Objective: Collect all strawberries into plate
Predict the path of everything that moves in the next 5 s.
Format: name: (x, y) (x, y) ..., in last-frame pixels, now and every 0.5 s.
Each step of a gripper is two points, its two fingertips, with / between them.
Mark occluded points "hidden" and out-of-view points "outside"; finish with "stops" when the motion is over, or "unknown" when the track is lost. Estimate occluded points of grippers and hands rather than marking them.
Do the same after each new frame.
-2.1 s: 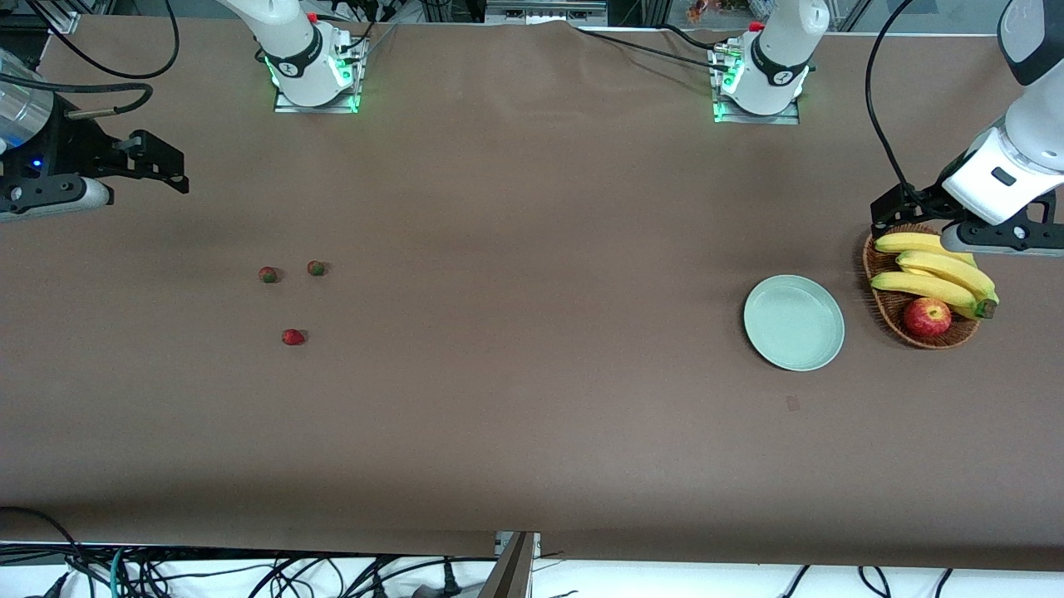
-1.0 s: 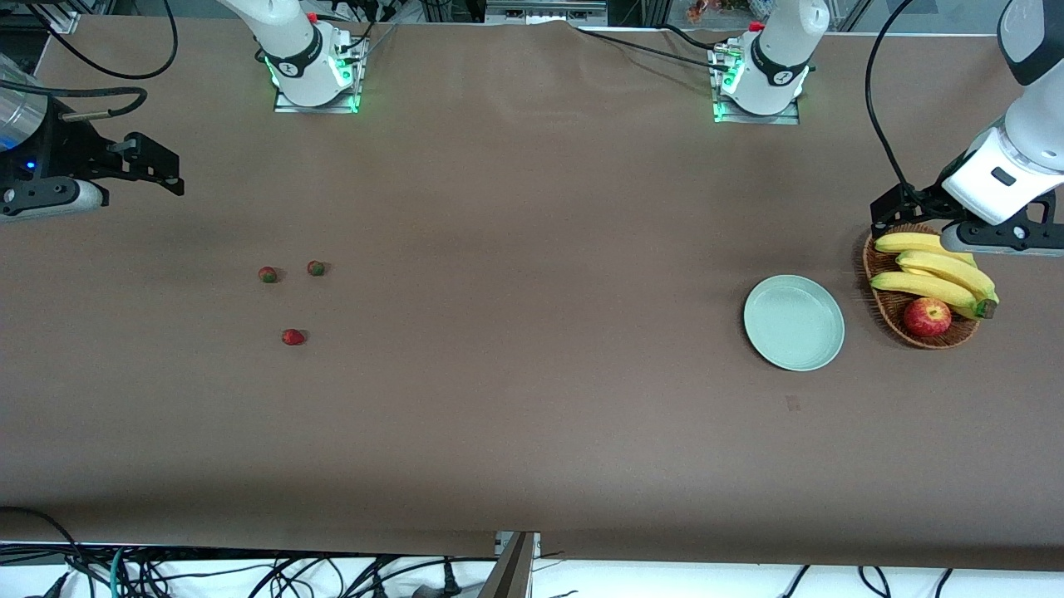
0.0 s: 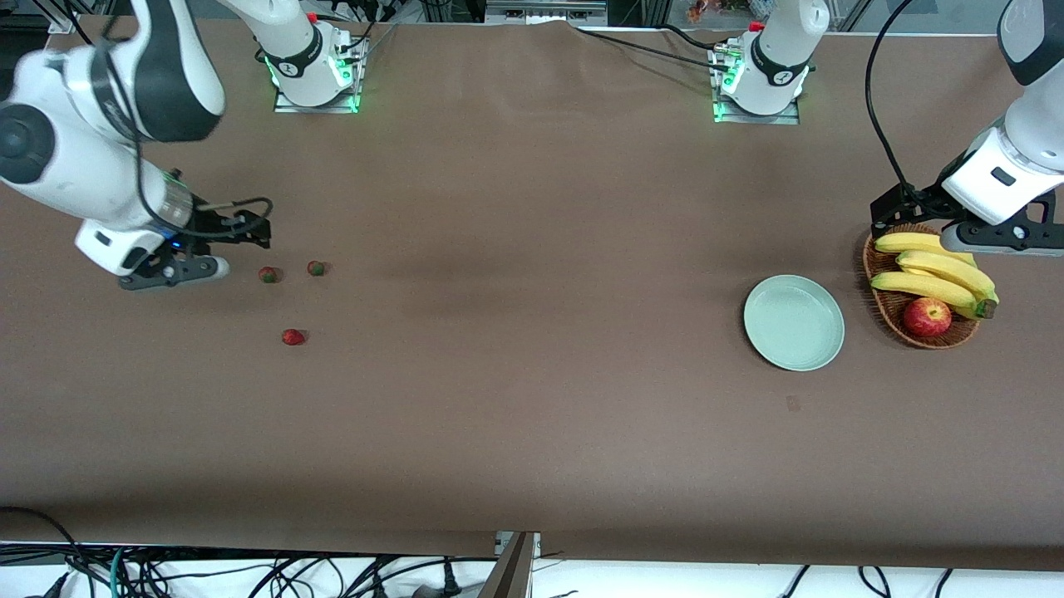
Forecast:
dark red strawberry: (316, 267) (316, 267) (316, 267) hidden hidden hidden hidden hidden (610, 301) (623, 323) (617, 319)
robot's left gripper: (873, 233)/(937, 236) (873, 233)/(937, 236) (873, 233)/(937, 236) (873, 233)/(937, 236) (873, 233)/(937, 236) (873, 233)/(937, 236) (873, 233)/(937, 236) (873, 232)/(937, 236) (873, 232)/(937, 236) (825, 233)/(885, 241) (721, 282)/(770, 296)
robot's right gripper: (208, 252)/(262, 243) (267, 271)/(312, 265) (287, 274)/(327, 270) (299, 275)/(330, 272) (315, 274)/(330, 273) (402, 300)/(418, 301) (522, 309)/(538, 312) (588, 288)/(602, 292) (577, 294)/(611, 306) (497, 316)/(540, 328) (344, 349)/(393, 347)

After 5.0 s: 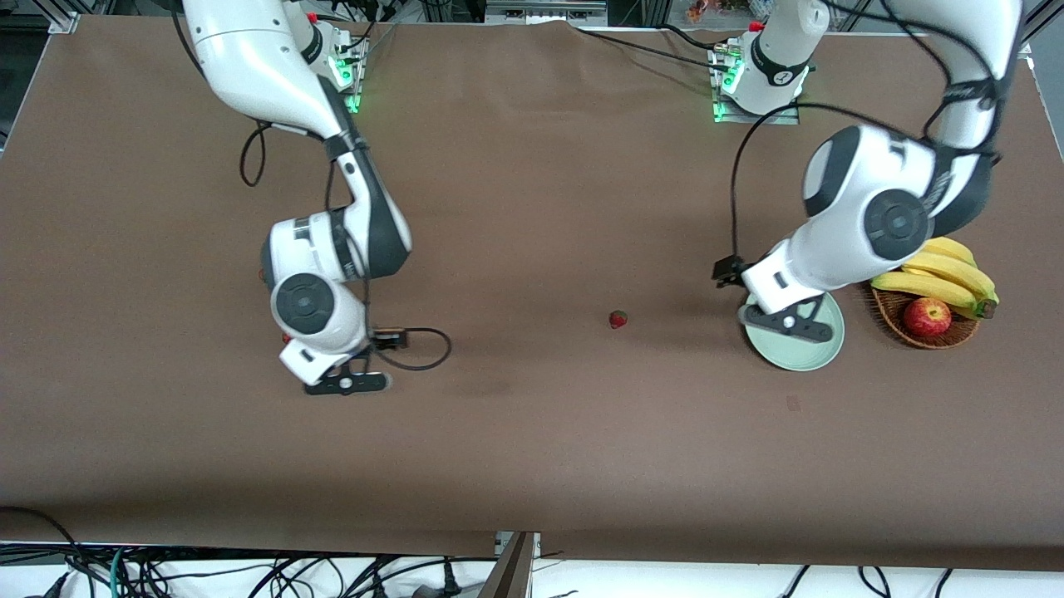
dark red strawberry: (617, 319) (617, 319) hidden hidden hidden hidden hidden hidden (790, 332) stops
bright red strawberry: (293, 337) hidden hidden hidden hidden (515, 339) hidden (591, 309) (589, 307) (588, 307) hidden
robot's left gripper: (718, 284)/(767, 297) (619, 297)/(663, 308) (593, 309)/(634, 319) (608, 317)/(623, 320) (669, 304)/(685, 307) (775, 316)/(791, 323) (780, 326)/(793, 333) (773, 320)/(811, 341) (707, 293)/(752, 311) (600, 299)/(644, 302) (575, 310)/(616, 311)
robot's right gripper: (339, 350)/(388, 347) (266, 350)/(310, 341) (280, 341)/(306, 335) (308, 349)/(325, 346) (437, 343)/(454, 344) (550, 319)/(566, 322) (582, 306)/(598, 310) (543, 322)/(578, 332) (415, 327)/(457, 329) (260, 303)/(301, 296) (247, 282)/(284, 276)

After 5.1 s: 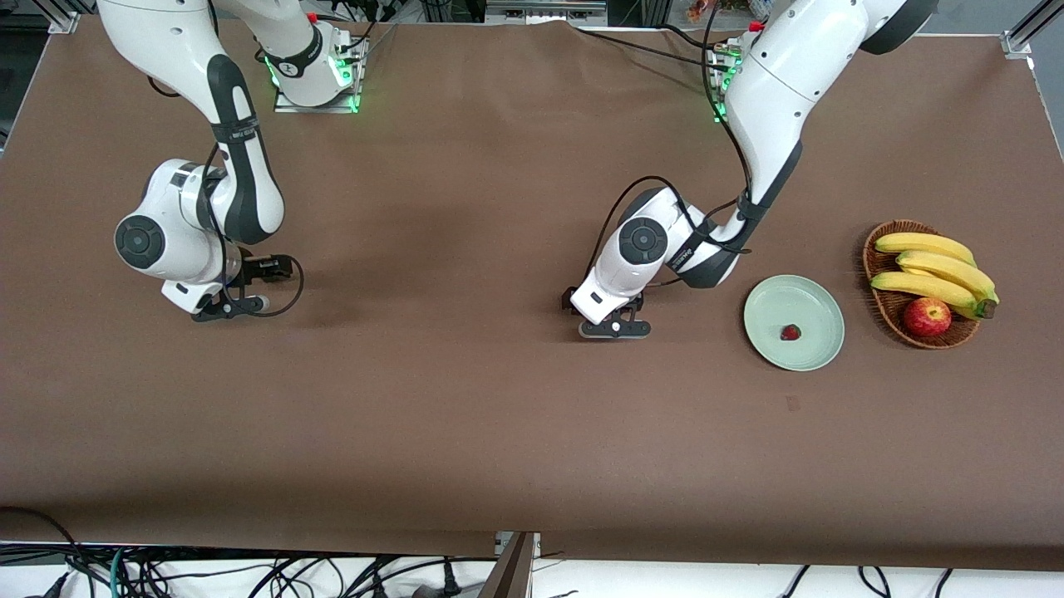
red strawberry with green top: (268, 274) (268, 274) hidden hidden hidden hidden (585, 317) (585, 312) (585, 312) hidden hidden
robot's left gripper: (573, 310)/(614, 311) (582, 314)/(599, 314) (610, 317)/(627, 317) (714, 311)/(731, 315) (794, 313)/(810, 320) (796, 312)/(819, 323) (762, 301)/(805, 322) (663, 304)/(708, 316) (574, 299)/(617, 304) (564, 309)/(596, 313) (585, 314)/(599, 315)
robot's right gripper: (249, 281)/(284, 274) (251, 274)/(283, 268) (263, 281)/(277, 278) (370, 323)/(385, 322) (507, 332)/(522, 334) (580, 310)/(594, 312) (553, 314)/(590, 324) (464, 310)/(513, 322) (349, 274)/(404, 285) (211, 233)/(272, 237) (140, 194)/(205, 193)

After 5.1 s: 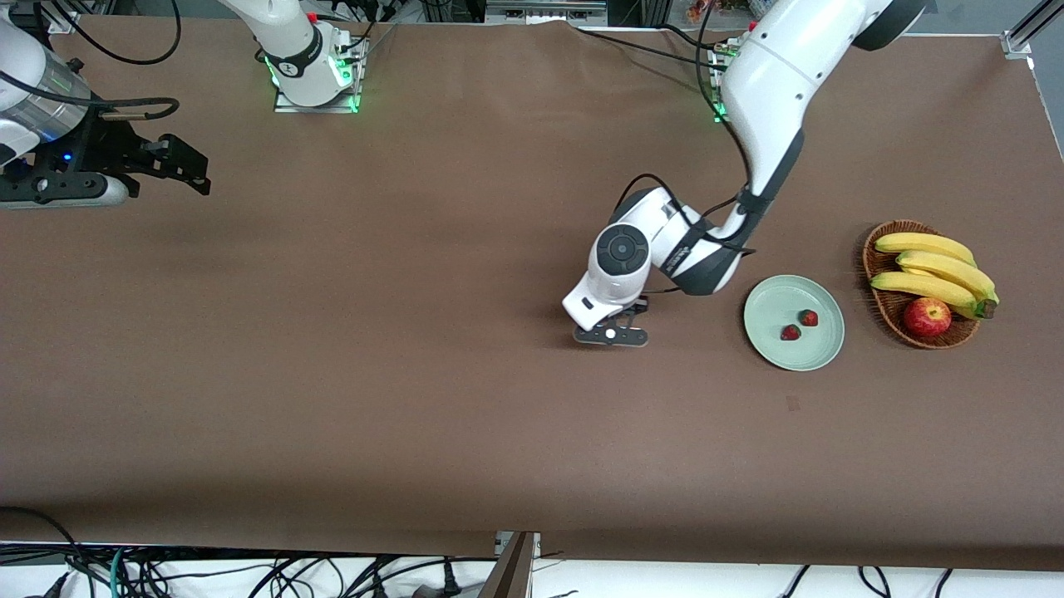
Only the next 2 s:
robot's left gripper: (596, 312)/(611, 313) (699, 301)/(715, 305) (769, 305)/(785, 310) (770, 303)/(804, 313) (791, 310)/(848, 318)

